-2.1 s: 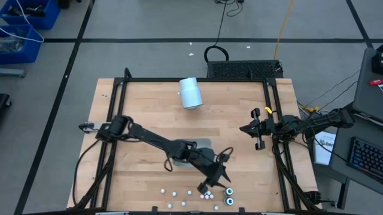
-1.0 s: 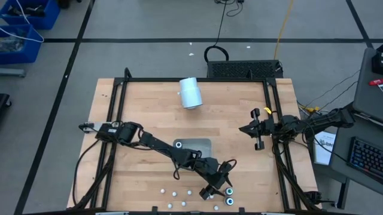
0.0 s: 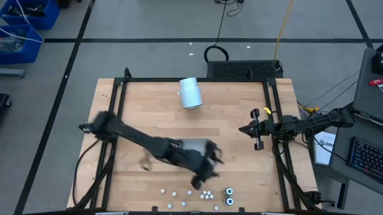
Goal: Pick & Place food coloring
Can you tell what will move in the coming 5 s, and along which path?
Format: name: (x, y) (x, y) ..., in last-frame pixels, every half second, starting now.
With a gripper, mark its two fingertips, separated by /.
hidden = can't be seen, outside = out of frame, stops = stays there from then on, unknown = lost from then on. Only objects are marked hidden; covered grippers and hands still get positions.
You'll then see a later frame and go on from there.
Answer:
robot's left gripper: (223, 161)/(219, 173) (177, 134)/(177, 141) (151, 122)/(151, 122) (146, 121)/(146, 121) (146, 128)/(146, 129) (148, 128)/(148, 129) (148, 128)/(148, 129) (147, 134)/(147, 135) stops
robot's right gripper: (237, 131)/(237, 131) (237, 131)/(237, 131) (237, 131)/(237, 131) (237, 131)/(237, 131) (237, 131)/(237, 131) (235, 129)/(235, 129) (233, 157)/(233, 157) (233, 184)/(231, 182) (234, 195)/(228, 187) (231, 197)/(226, 189) (230, 197)/(226, 189)

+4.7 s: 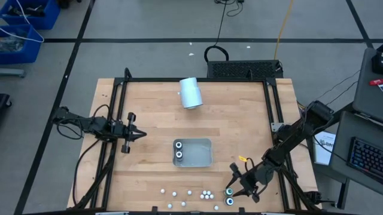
green food coloring bottle: (228, 192) (228, 192) (228, 192) (228, 191) (228, 191) (228, 191) (216, 174) (202, 157) (191, 149) (188, 145) (188, 145)
robot's right gripper: (231, 197)/(226, 189) (230, 196)/(226, 189) (230, 196)/(226, 189) (228, 194)/(224, 187) (229, 194)/(225, 188) (229, 193)/(226, 188) (226, 183)/(223, 178) (202, 159)/(201, 153) (188, 148)/(188, 143) (186, 145)/(187, 140) (186, 145)/(187, 140)

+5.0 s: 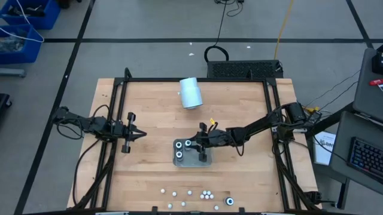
robot's right gripper: (186, 145)/(187, 140) (187, 145)/(187, 141) (185, 145)/(186, 141) (185, 147)/(185, 140) (185, 147)/(185, 140) (192, 143)/(192, 136) (212, 136)/(212, 135) (232, 132)/(232, 132) (238, 132)/(238, 132) (238, 140)/(238, 140) (237, 141)/(237, 141)

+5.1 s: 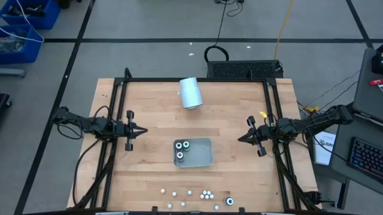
blue food coloring bottle: (229, 201) (229, 201) (229, 201) (229, 201) (229, 201) (229, 201) (228, 201) (228, 201) (230, 195) (231, 189) (235, 175)
robot's right gripper: (237, 141)/(237, 141) (238, 143)/(238, 143) (233, 162)/(233, 162) (232, 191)/(228, 184) (233, 203)/(224, 191) (230, 210)/(221, 198) (229, 210)/(221, 198) (227, 206)/(223, 200) (223, 201)/(220, 196) (228, 194)/(225, 189) (234, 176)/(231, 171)

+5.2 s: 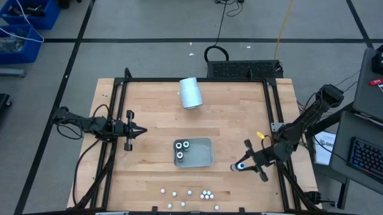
blue food coloring bottle: (238, 167) (243, 152) (243, 144) (243, 144) (242, 146) (232, 150) (212, 154) (193, 153) (192, 152) (188, 155) (187, 154)
robot's right gripper: (238, 170)/(236, 165) (245, 153)/(243, 148) (244, 146)/(244, 140) (244, 146)/(243, 141) (243, 143)/(242, 138) (235, 151)/(234, 146) (207, 157)/(207, 151) (190, 154)/(190, 149) (187, 153)/(188, 149) (183, 156)/(183, 151) (183, 155)/(184, 150)

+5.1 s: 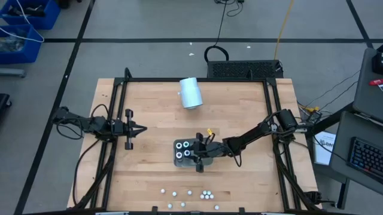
robot's left gripper: (148, 128)/(148, 129) (148, 128)/(148, 129) (148, 128)/(148, 129) (148, 128)/(148, 129) (148, 128)/(148, 129) (148, 128)/(148, 129) (148, 128)/(148, 129) (151, 139)/(151, 139) (167, 166)/(167, 167) (166, 189)/(165, 196) (164, 186)/(162, 198)
robot's right gripper: (183, 156)/(183, 151) (183, 160)/(183, 152) (183, 160)/(183, 150) (204, 148)/(203, 140) (233, 134)/(232, 134) (240, 127)/(240, 127) (240, 128)/(240, 128) (238, 129)/(238, 129) (237, 130)/(237, 130) stops

